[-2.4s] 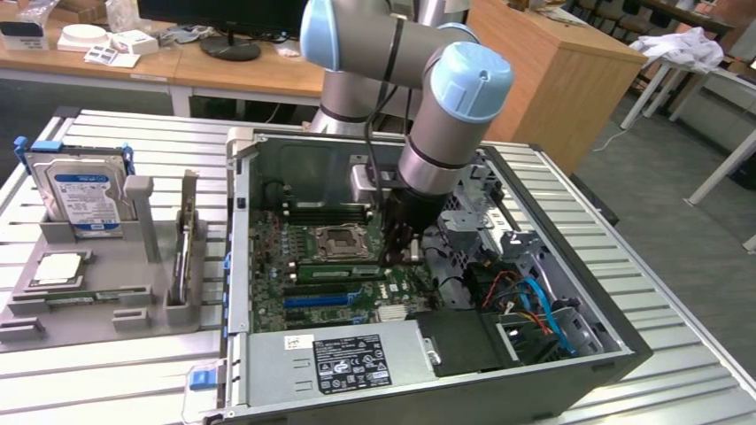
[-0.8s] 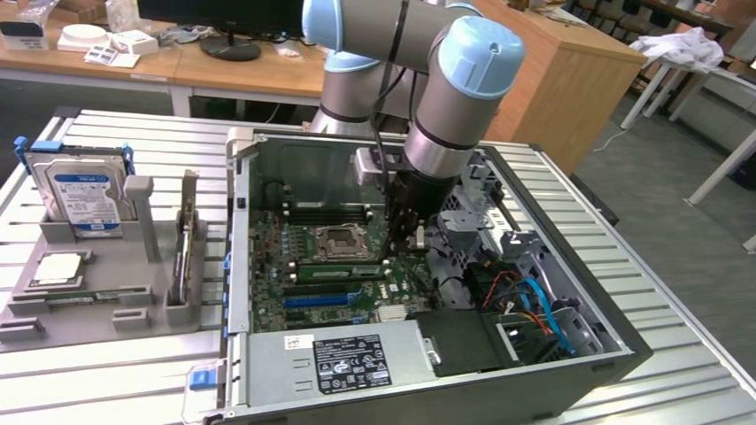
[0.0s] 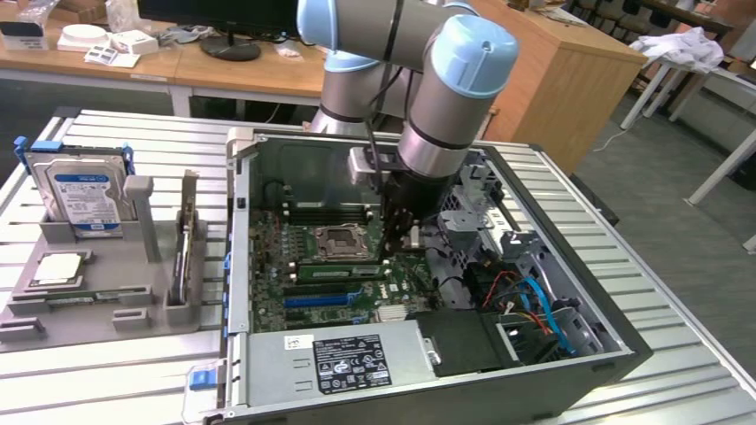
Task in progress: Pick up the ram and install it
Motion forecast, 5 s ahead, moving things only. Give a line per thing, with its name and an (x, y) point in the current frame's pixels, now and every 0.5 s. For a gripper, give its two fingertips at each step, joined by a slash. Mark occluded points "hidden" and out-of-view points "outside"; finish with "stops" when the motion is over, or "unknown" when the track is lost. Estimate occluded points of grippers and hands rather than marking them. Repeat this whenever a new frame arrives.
gripper: (384, 254)/(384, 255) (373, 255)/(373, 255) (365, 255)/(365, 255) (357, 255)/(357, 256) (348, 256)/(348, 256) (338, 256)/(338, 256) (332, 256)/(332, 256) stops

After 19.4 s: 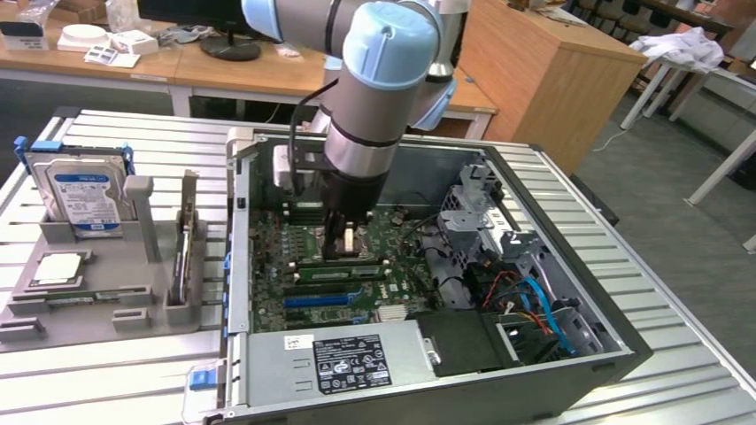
gripper: (329, 257)/(329, 257) (330, 250)/(330, 250) (331, 244)/(331, 244) (333, 239)/(333, 239) (334, 233)/(334, 234) (335, 228)/(335, 228) (336, 223)/(336, 223) (337, 218)/(337, 219) (337, 216)/(337, 217) (338, 216)/(338, 217) (345, 216)/(345, 217)

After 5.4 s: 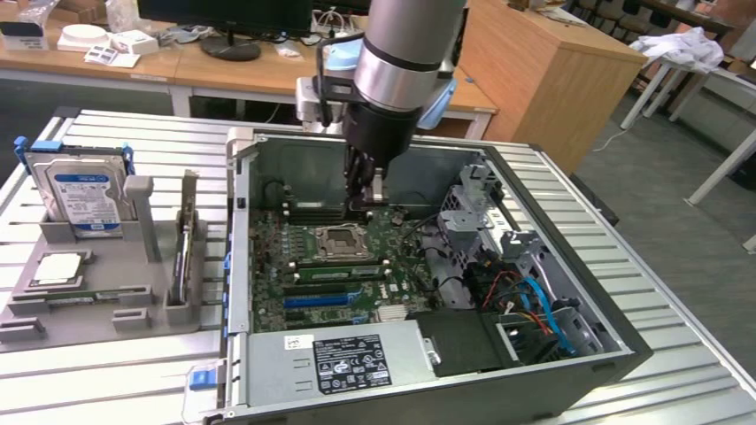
gripper: (350, 216)/(350, 217) (356, 216)/(356, 217) (362, 217)/(362, 217) (367, 217)/(367, 217) stops

